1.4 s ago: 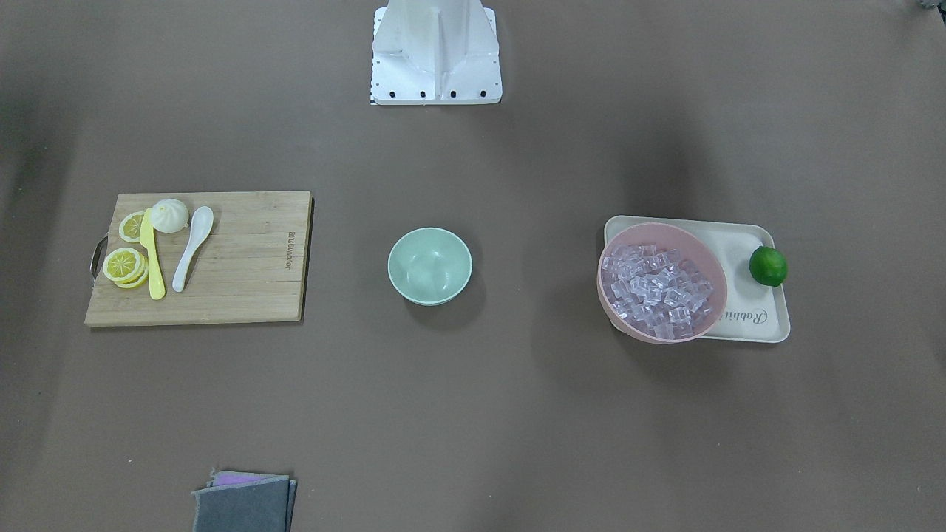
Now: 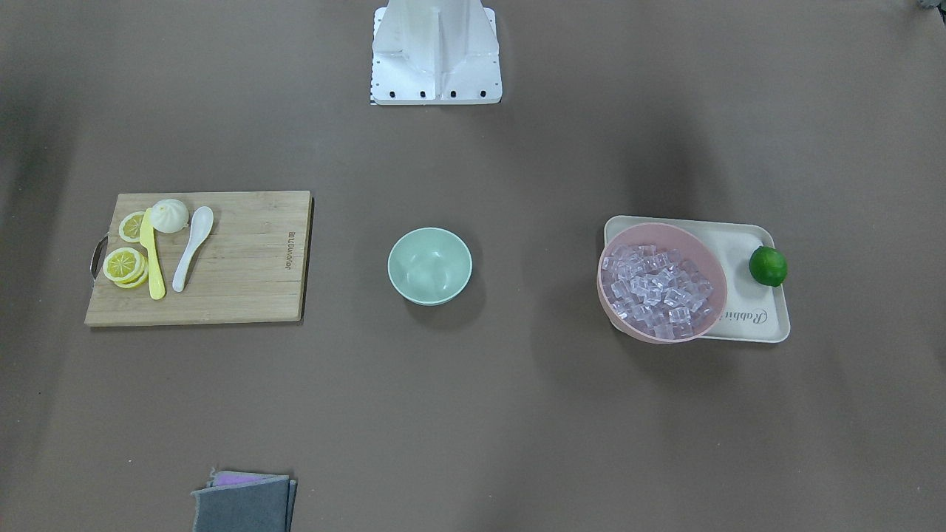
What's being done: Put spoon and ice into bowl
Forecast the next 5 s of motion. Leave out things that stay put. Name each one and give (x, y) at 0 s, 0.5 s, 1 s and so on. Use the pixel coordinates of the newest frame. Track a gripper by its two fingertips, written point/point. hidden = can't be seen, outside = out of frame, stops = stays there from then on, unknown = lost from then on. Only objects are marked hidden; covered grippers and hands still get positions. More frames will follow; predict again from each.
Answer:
robot's left gripper: outside outside outside outside outside outside outside outside outside/(903, 196) (853, 256)/(793, 222) (753, 270)/(698, 234)

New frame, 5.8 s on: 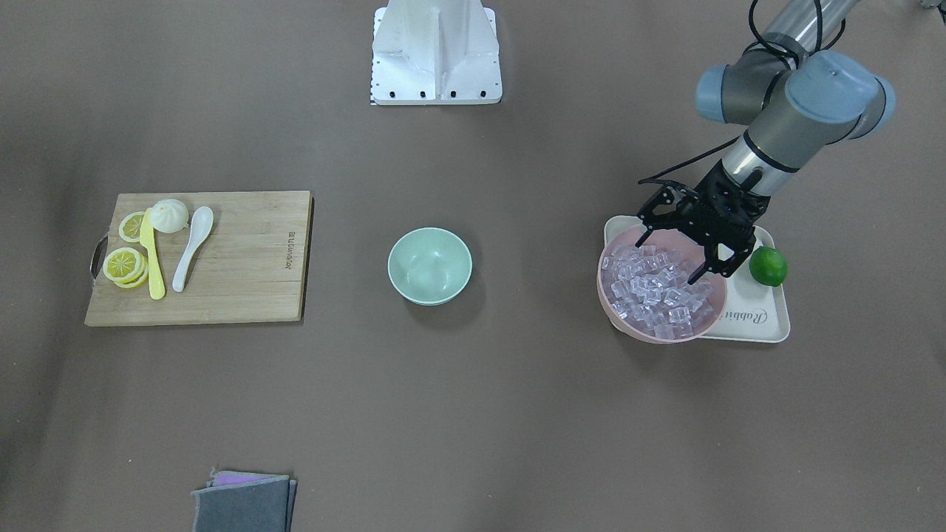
clear ice cube: (659, 279) (659, 279) (659, 279) (659, 279) (659, 279) (639, 278) (605, 276) (566, 274) (484, 268) (472, 271) (460, 275)
robot's left gripper: (687, 282)/(639, 248) (688, 289)/(642, 256) (684, 293)/(644, 264) (676, 292)/(643, 268) (661, 283)/(650, 275) (646, 254)/(635, 246) (623, 261)/(611, 255) (574, 279)/(561, 273) (490, 272)/(477, 266) (473, 276)/(460, 271) (459, 282)/(446, 277)
robot's right gripper: outside (30, 243)/outside (59, 248)/outside (68, 250)/(9, 258) (70, 251)/(11, 259) (89, 255)/(29, 262) (168, 261)/(112, 261) (200, 262)/(156, 261) (204, 263)/(165, 261) (206, 264)/(168, 262) (197, 266)/(178, 265)

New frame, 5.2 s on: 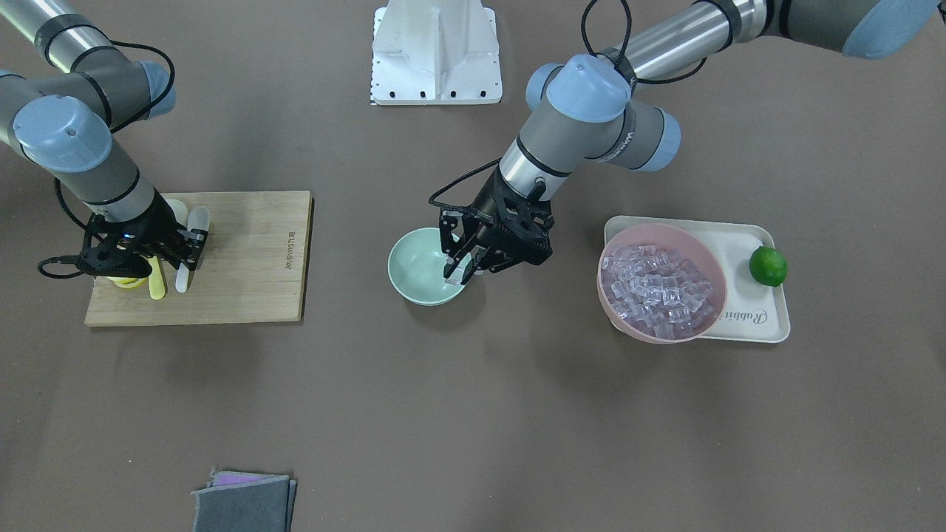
white spoon: (192, 245) (200, 240) (217, 241) (234, 243) (275, 252) (326, 263) (378, 275) (403, 280) (414, 282) (423, 284) (423, 284)
robot's left gripper: (458, 284)/(445, 278) (450, 275)/(438, 270) (439, 259)/(427, 254) (456, 264)/(419, 248) (581, 279)/(525, 254) (876, 315)/(801, 285) outside outside outside outside outside
robot's right gripper: (194, 265)/(184, 265) (205, 261)/(194, 262) (225, 267)/(215, 267) (237, 267)/(226, 268) (285, 258)/(275, 258) (365, 267)/(354, 267) (401, 296)/(391, 295) (427, 286)/(409, 285) (443, 259)/(387, 258) (256, 216)/(180, 222) (74, 201)/outside

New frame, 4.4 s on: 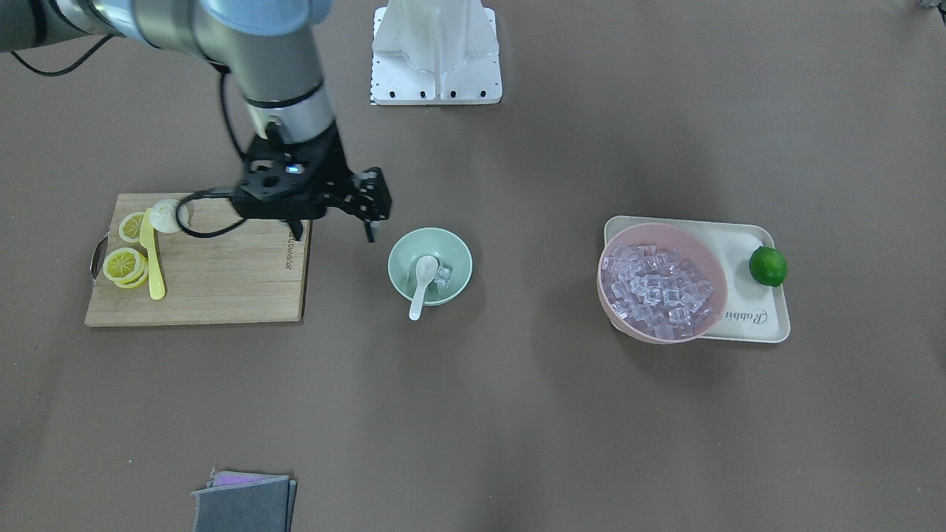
robot's right gripper: (297, 224)/(224, 227) (91, 201)/(6, 206) outside outside outside stops

